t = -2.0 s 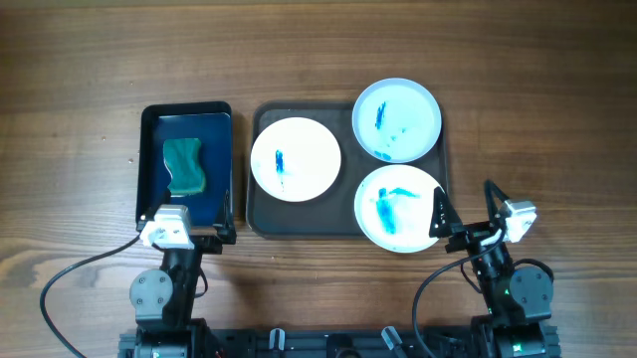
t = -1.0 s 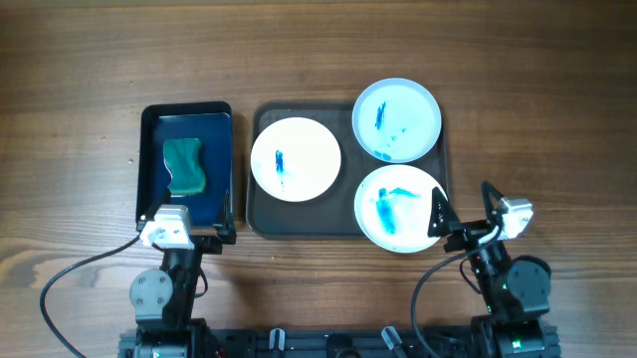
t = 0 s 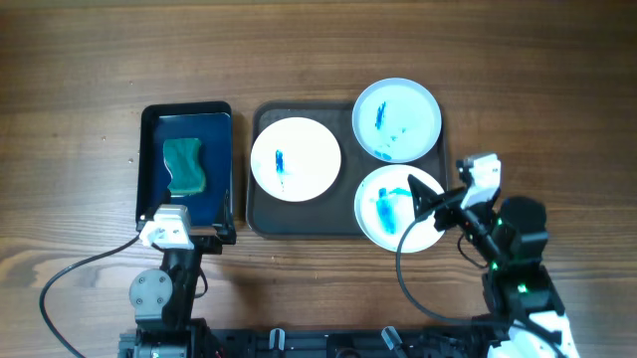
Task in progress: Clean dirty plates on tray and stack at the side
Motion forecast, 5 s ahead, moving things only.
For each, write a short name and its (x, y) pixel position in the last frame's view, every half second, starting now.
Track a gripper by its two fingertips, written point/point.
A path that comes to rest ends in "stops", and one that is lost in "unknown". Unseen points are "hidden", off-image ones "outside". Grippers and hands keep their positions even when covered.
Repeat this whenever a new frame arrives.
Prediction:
robot's left gripper: (168, 190)/(221, 191) (153, 188)/(208, 186) (160, 125)/(214, 114) (186, 149)/(233, 135) (163, 150)/(213, 130) (158, 150)/(208, 130) (154, 157)/(204, 137) (144, 168)/(193, 147) (162, 171)/(194, 159) (173, 164)/(196, 155) (186, 168)/(187, 168)
robot's right gripper: (412, 177)/(456, 163) (403, 138)/(447, 125) (395, 137)/(439, 118) (359, 133)/(396, 116) (336, 148)/(358, 143) (336, 152)/(346, 150) (335, 162)/(344, 160) (336, 157)/(336, 157) stops

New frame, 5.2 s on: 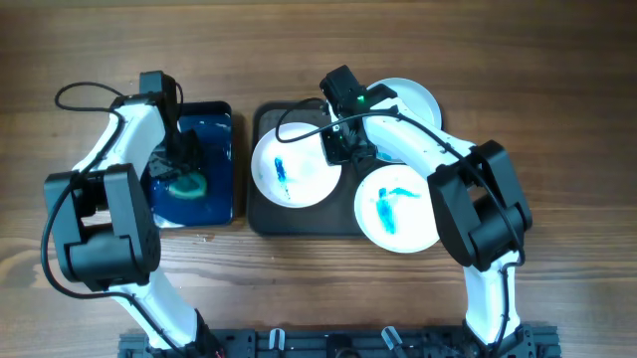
green sponge: (185, 173) (221, 147) (261, 159) (287, 165) (299, 169) (299, 177) (292, 177) (297, 167) (274, 169) (228, 150) (197, 131)
white plate with thin blue streak: (297, 165) (298, 166) (298, 165) (296, 164) (294, 164) (294, 166) (293, 165) (293, 161) (293, 163) (298, 163) (310, 150)
robot's left gripper: (187, 172)/(187, 172) (232, 139)/(233, 139) (286, 154)/(286, 154) (306, 163)/(306, 163) (286, 170)/(286, 170) (293, 159)/(293, 158) (305, 177)/(305, 177) (271, 166)/(271, 165) (309, 163)/(309, 163) (232, 131)/(232, 131) (193, 126)/(193, 126)
robot's right gripper: (337, 159)/(337, 158) (341, 159)/(341, 159) (339, 160)/(340, 160) (338, 165)/(338, 165) (335, 166)/(335, 166) (335, 164)/(335, 164) (335, 166)/(335, 166) (334, 165)/(335, 165) (335, 165)/(336, 165) (334, 166)/(335, 166) (351, 136)/(351, 136)

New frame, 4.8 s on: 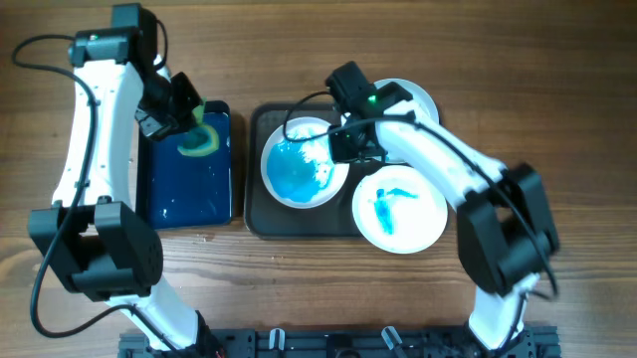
green sponge: (197, 131) (197, 131) (202, 129) (228, 124) (247, 120) (250, 117) stops
white plate with thin blue streak: (305, 162) (316, 136) (313, 128) (324, 162) (436, 125) (489, 154) (490, 155) stops
white plate with large blue smear: (400, 209) (400, 209) (400, 209) (400, 209) (400, 209) (400, 209) (400, 209) (400, 209) (400, 209) (376, 202) (313, 186)
robot's left gripper: (199, 126)/(199, 125) (193, 126)/(194, 126) (194, 125)/(194, 125) (227, 116)/(227, 116) (247, 115)/(248, 115) stops
robot's right gripper: (347, 158)/(347, 158) (357, 127)/(358, 127) (338, 121)/(339, 120) (347, 140)/(347, 140) (509, 120)/(509, 120) (531, 176)/(533, 178) (483, 104)/(506, 115) (430, 165)/(449, 168) (440, 216)/(448, 217) (442, 220)/(442, 220) (354, 180)/(355, 180)

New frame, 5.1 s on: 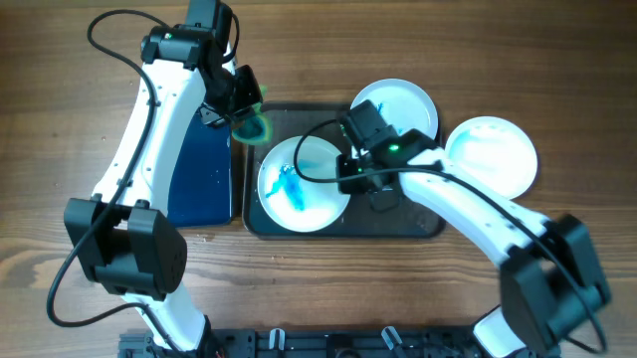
green sponge: (252, 119) (263, 142) (285, 180) (281, 181) (297, 189) (303, 191) (304, 192) (304, 191) (296, 186) (287, 182) (286, 177)
white plate with large blue smear: (305, 184) (297, 174) (296, 168) (290, 164) (306, 172) (315, 174) (316, 174) (315, 173) (303, 168) (296, 163) (293, 164)
robot's left gripper: (250, 113)/(250, 113) (255, 138)/(255, 138) (292, 181)/(292, 181) (276, 177)/(276, 177) (299, 188)/(299, 188) (306, 188)/(306, 188) (306, 188)/(306, 188) (306, 188)/(306, 188) (302, 181)/(302, 181) (298, 176)/(299, 176) (278, 162)/(278, 162)
robot's right gripper: (350, 180)/(350, 180) (340, 173)/(341, 173) (341, 170)/(341, 170) (340, 170)/(341, 170) (328, 167)/(339, 168) (343, 168)/(357, 167) (357, 165)/(369, 164) (350, 175)/(354, 175) (342, 172)/(342, 172) (337, 173)/(337, 173) (333, 174)/(333, 174)

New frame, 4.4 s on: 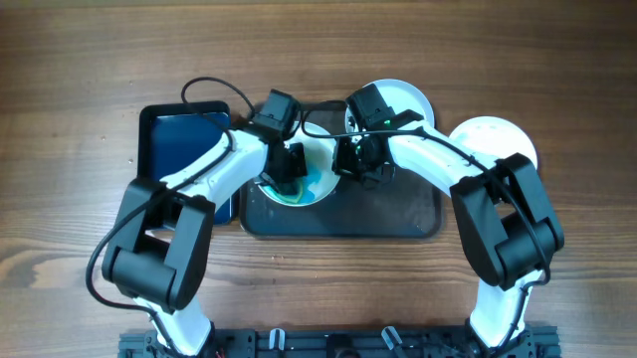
green sponge: (287, 183) (286, 178) (285, 172) (286, 170) (287, 179) (274, 180) (286, 179) (282, 175) (283, 178) (282, 177) (273, 168)
robot's left gripper: (294, 176)/(294, 176) (281, 160)/(281, 160) (307, 172)/(307, 172) (274, 169)/(274, 169) (292, 167)/(292, 167) (276, 182)/(276, 182) (273, 174)/(273, 174) (280, 169)/(280, 169) (313, 170)/(313, 170) (287, 182)/(287, 182) (256, 165)/(256, 165)

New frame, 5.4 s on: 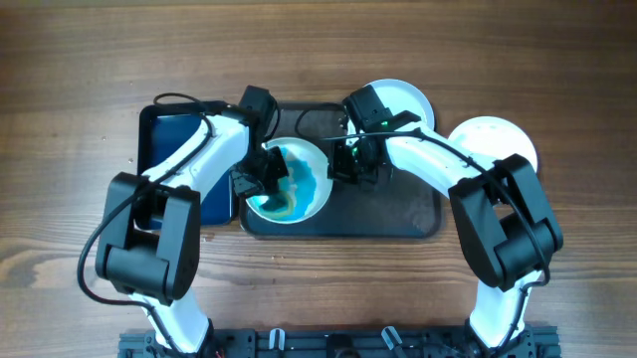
green sponge: (276, 197) (254, 142) (250, 140) (250, 139) (249, 139) (249, 138) (249, 138) stops
white plate with large blue smear: (288, 180) (288, 165) (288, 169) (336, 151) (334, 149) (331, 148) (377, 150) (434, 154) (492, 158) stops
pale plate with blue spots: (390, 121) (390, 121) (390, 121) (390, 121) (390, 121) (390, 121) (390, 121) (390, 121) (390, 121) (390, 121) (376, 137)
robot's left gripper: (273, 194)/(274, 194) (251, 138)/(251, 138) (247, 136)/(247, 136) (247, 134)/(247, 134) (245, 134)/(245, 134) (245, 134)/(245, 134) (244, 134)/(245, 134) (246, 135)/(246, 135) (248, 131)/(248, 131) stops
robot's right gripper: (330, 177)/(330, 177) (326, 167)/(332, 168) (330, 173)/(330, 173) (382, 146)/(382, 146) (372, 139)/(373, 139) (363, 139)/(363, 139) (412, 132)/(413, 132) (553, 162)/(553, 162) (518, 140)/(529, 149) (421, 135)/(439, 139) (410, 139)/(415, 140)

